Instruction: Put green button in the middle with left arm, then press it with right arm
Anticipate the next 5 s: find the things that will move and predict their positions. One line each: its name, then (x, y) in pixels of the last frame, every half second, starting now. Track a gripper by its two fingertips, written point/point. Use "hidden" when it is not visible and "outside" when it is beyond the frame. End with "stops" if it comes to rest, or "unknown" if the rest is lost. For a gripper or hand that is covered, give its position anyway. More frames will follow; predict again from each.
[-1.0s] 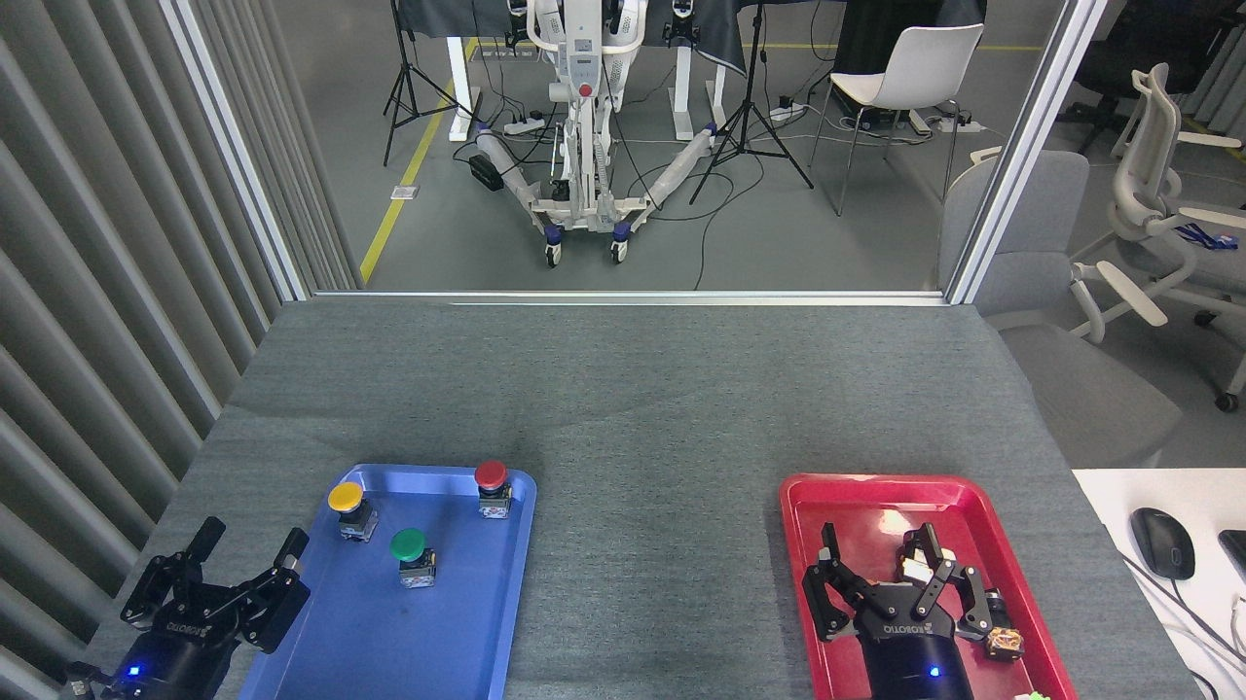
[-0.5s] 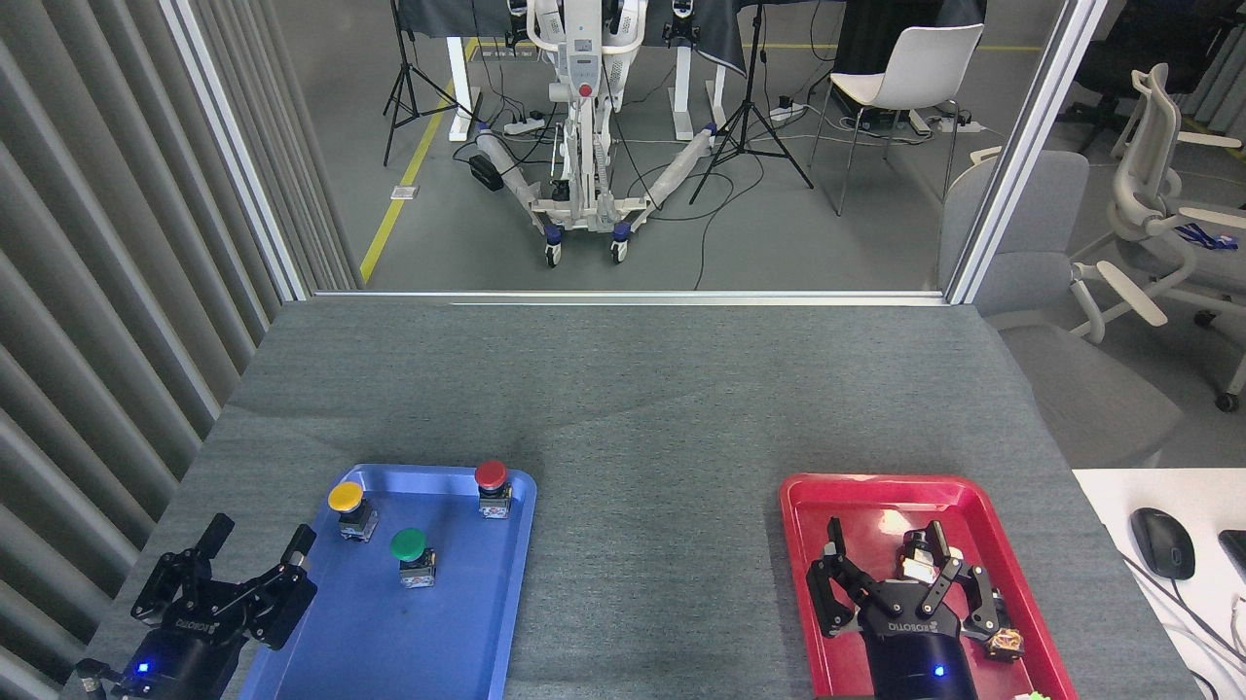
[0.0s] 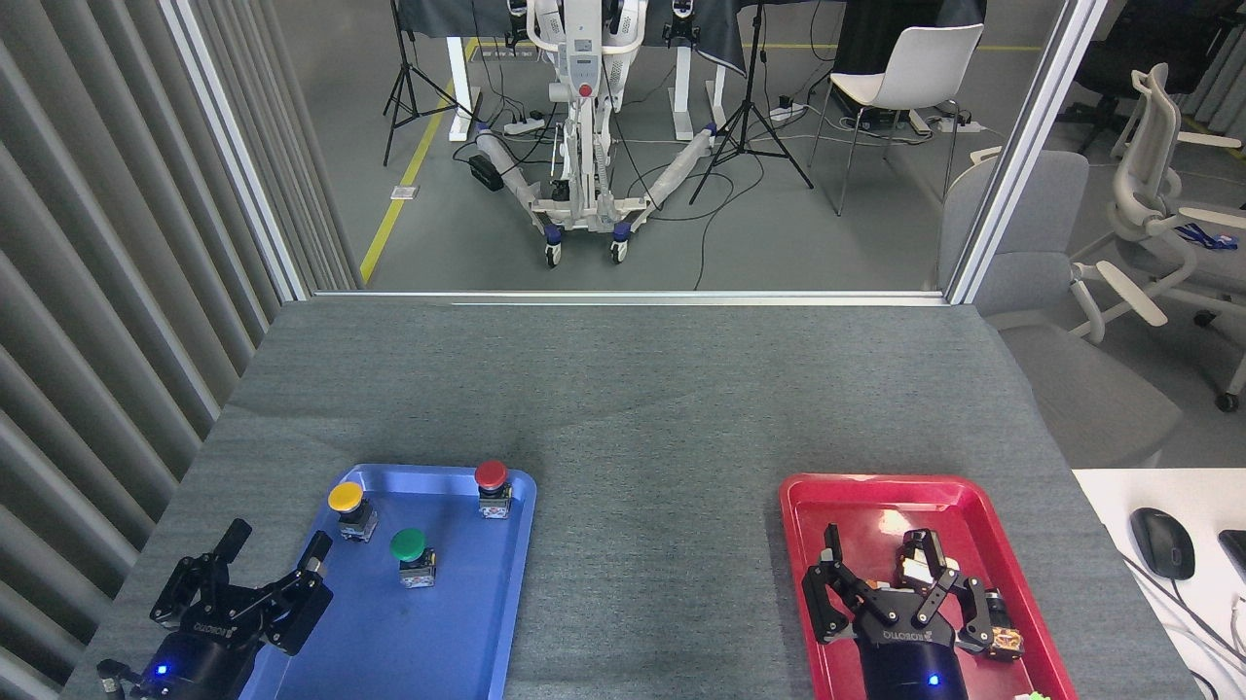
green push button: (413, 558) (413, 558) (413, 558) (413, 558) (413, 558) (413, 558) (413, 558) (417, 556) (535, 544) (671, 574) (656, 591)
robot's left gripper: (250, 522)/(324, 534) (254, 533)/(327, 546) (262, 533)/(335, 546) (290, 548)/(362, 569) (372, 586)/(445, 598) (373, 563)/(440, 566) (380, 555)/(446, 558) (414, 549)/(444, 552) (561, 527)/(586, 547) (665, 556)/(690, 577) (634, 575)/(668, 603)
robot's right gripper: (924, 534)/(834, 529) (914, 539)/(823, 532) (906, 540)/(817, 535) (907, 538)/(817, 531) (898, 534)/(810, 527) (894, 533)/(806, 527) (883, 536)/(796, 534) (867, 529)/(781, 529) stops

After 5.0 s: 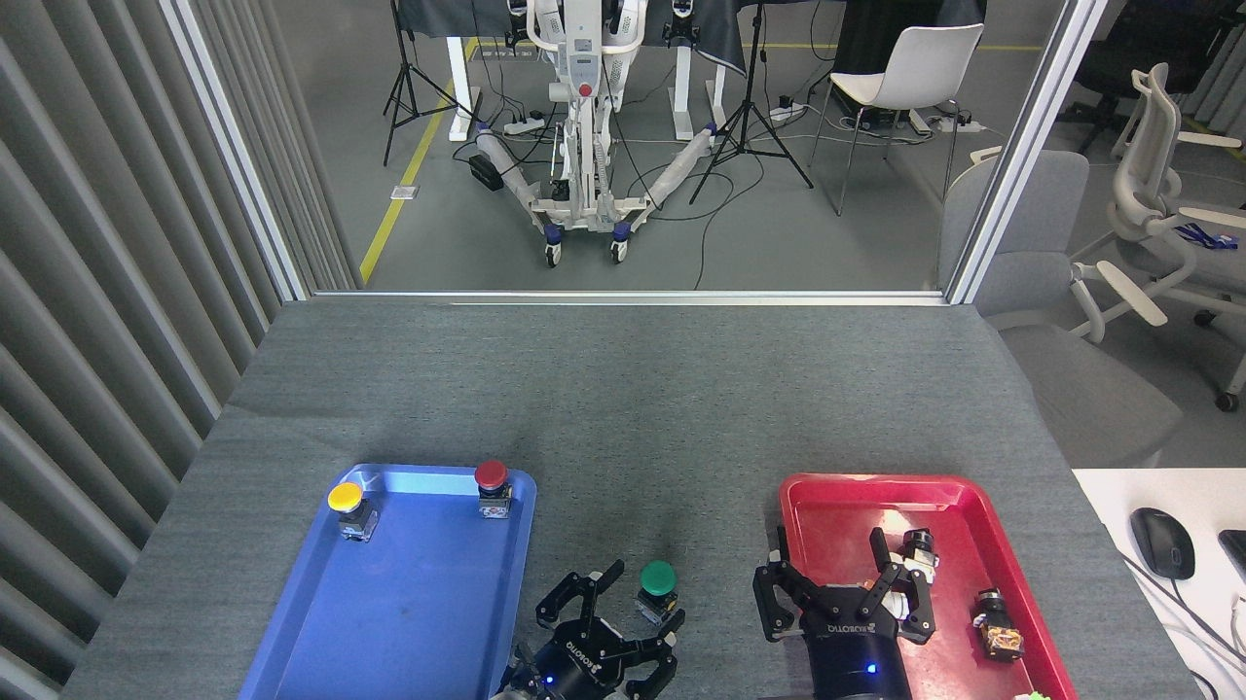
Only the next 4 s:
robot's left gripper: (634, 575)/(669, 603) (462, 573)/(543, 607) (295, 584)/(380, 591) (259, 579)/(345, 581) (251, 579)/(336, 579) (232, 560)/(314, 556) (225, 548)/(306, 542) (220, 538)/(300, 531) (234, 522)/(314, 518)
robot's right gripper: (870, 532)/(782, 531) (809, 507)/(741, 511) (689, 516)/(677, 518) (667, 548)/(663, 548) (660, 574)/(656, 575) (672, 546)/(661, 549) (759, 521)/(686, 526) (823, 537)/(735, 535) (838, 548)/(750, 545)

